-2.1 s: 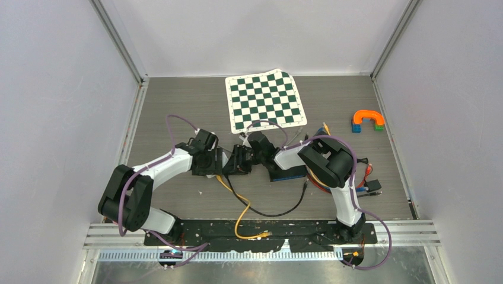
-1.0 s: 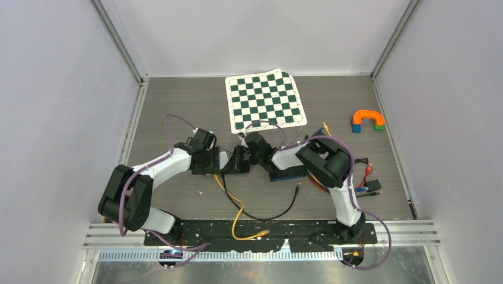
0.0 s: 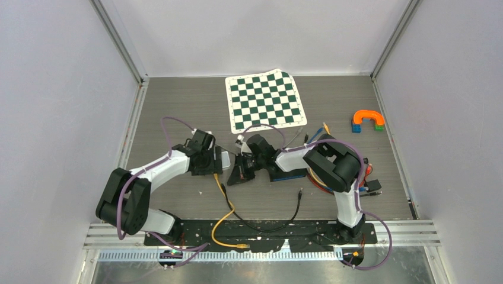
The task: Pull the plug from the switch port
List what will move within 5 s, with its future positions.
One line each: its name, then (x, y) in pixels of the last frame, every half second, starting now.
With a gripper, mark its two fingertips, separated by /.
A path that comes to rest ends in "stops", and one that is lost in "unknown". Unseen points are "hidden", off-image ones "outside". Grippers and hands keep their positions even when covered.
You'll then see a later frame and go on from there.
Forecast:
black ethernet cable: (262, 211) (262, 211) (262, 211) (262, 211) (261, 211) (260, 206) (248, 194) (233, 179) (233, 175) (216, 160) (204, 158)
robot's left gripper: (205, 173)/(221, 171) (199, 168)/(220, 166) (175, 169)/(198, 161) (172, 173)/(195, 165) (171, 175)/(194, 166) (170, 178)/(193, 170) (174, 175)/(197, 166) (193, 165)/(212, 162) (217, 169)/(225, 170) (208, 151)/(210, 151) (197, 145)/(199, 146)
robot's right gripper: (229, 183)/(229, 183) (230, 170)/(233, 170) (221, 191)/(227, 188) (222, 194)/(228, 190) (222, 192)/(224, 191) (218, 190)/(219, 190) (209, 159)/(209, 160) (215, 137)/(215, 137) (215, 134)/(215, 135) (226, 156)/(233, 158) (232, 164)/(239, 163)

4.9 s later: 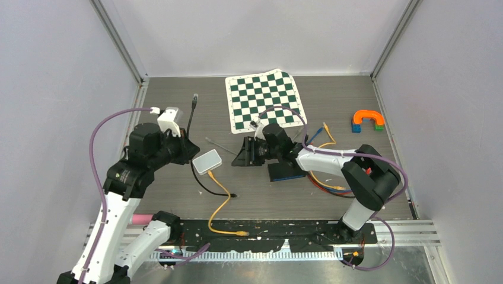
black ethernet cable: (204, 156) (206, 175) (181, 150) (204, 146) (234, 142) (250, 145) (251, 151) stops
robot's left gripper: (197, 147)/(199, 147) (200, 165)/(202, 165) (173, 146)/(174, 147) (199, 131)/(201, 131) (228, 134)/(229, 133) (229, 139)/(237, 136) (198, 151)/(217, 147) (182, 166)/(203, 161) (188, 172)/(207, 167) (179, 164)/(199, 158) (179, 166)/(199, 161)
robot's right gripper: (232, 164)/(239, 165) (228, 178)/(234, 177) (232, 182)/(238, 181) (252, 165)/(259, 164) (271, 154)/(279, 154) (268, 162)/(276, 162) (246, 167)/(254, 166) (222, 174)/(229, 175) (214, 171)/(220, 172) (204, 172)/(211, 173) (210, 175)/(210, 175)

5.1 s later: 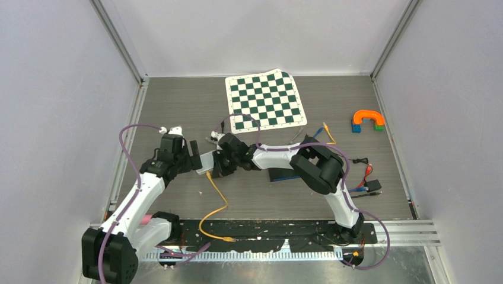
small white network switch: (206, 162) (207, 162) (208, 163) (212, 167) (222, 170) stops
yellow ethernet cable: (215, 210) (215, 210) (216, 210) (225, 213) (244, 221) stops
robot's left gripper: (180, 166)/(199, 162) (178, 165)/(198, 160) (170, 164)/(193, 157) (172, 166)/(195, 159) (198, 177)/(217, 171) (191, 167)/(213, 165) (201, 162)/(220, 174) (204, 166)/(219, 180) (207, 166)/(220, 181) (210, 169)/(221, 182) (210, 171)/(221, 183)
robot's right gripper: (214, 177)/(214, 177) (217, 183)/(223, 180) (201, 176)/(210, 171) (220, 180)/(220, 179) (228, 183)/(229, 183) (228, 181)/(233, 179) (233, 179)/(238, 178) (231, 177)/(236, 177) (229, 177)/(234, 178) stops

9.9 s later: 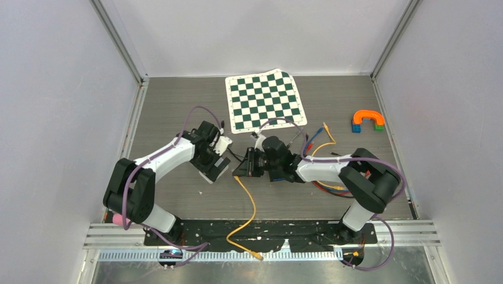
small white network switch: (215, 169) (214, 169) (214, 169) (214, 169) (213, 169) (200, 175) stops
black ethernet cable: (251, 151) (251, 151) (251, 151) (251, 151) (251, 151) (251, 151) (251, 151) (251, 151) (251, 151) (246, 152) (240, 157)
yellow ethernet cable: (244, 220) (251, 210) (275, 168) (273, 174) (272, 178) (265, 170) (249, 169) (255, 166) (256, 166) (246, 171) (237, 177)
grey ethernet cable: (255, 147) (255, 147) (255, 147) (255, 147) (255, 147) (255, 147) (255, 147) (255, 147) (255, 148) (251, 150) (246, 157)
robot's left gripper: (200, 167)/(215, 180) (193, 154)/(213, 166) (180, 152)/(204, 148) (222, 149)/(240, 142) (232, 157)/(249, 148) (216, 170)/(236, 163) (203, 161)/(224, 157) (199, 164)/(221, 160) (198, 167)/(220, 164) (197, 168)/(219, 164) (194, 165)/(217, 161)
robot's right gripper: (235, 173)/(236, 174) (254, 157)/(256, 157) (281, 126)/(282, 125) (274, 133)/(276, 132) (273, 136)/(275, 136) (259, 130)/(260, 129) (234, 129)/(235, 129) (228, 133)/(237, 131) (248, 152)/(257, 149) (238, 161)/(247, 159) (233, 163)/(243, 161)

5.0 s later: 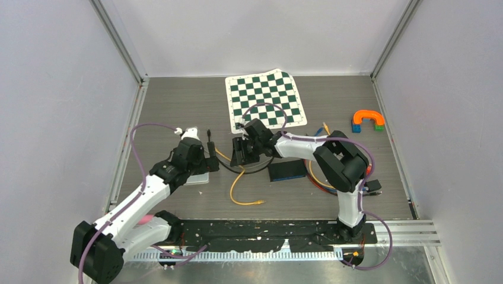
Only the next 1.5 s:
robot's left gripper: (195, 165)/(217, 162) (188, 160)/(211, 157) (187, 153)/(212, 148) (167, 150)/(190, 141)
robot's right gripper: (232, 164)/(241, 163) (273, 125)/(290, 124) (342, 125)/(365, 134) (346, 132)/(367, 142)

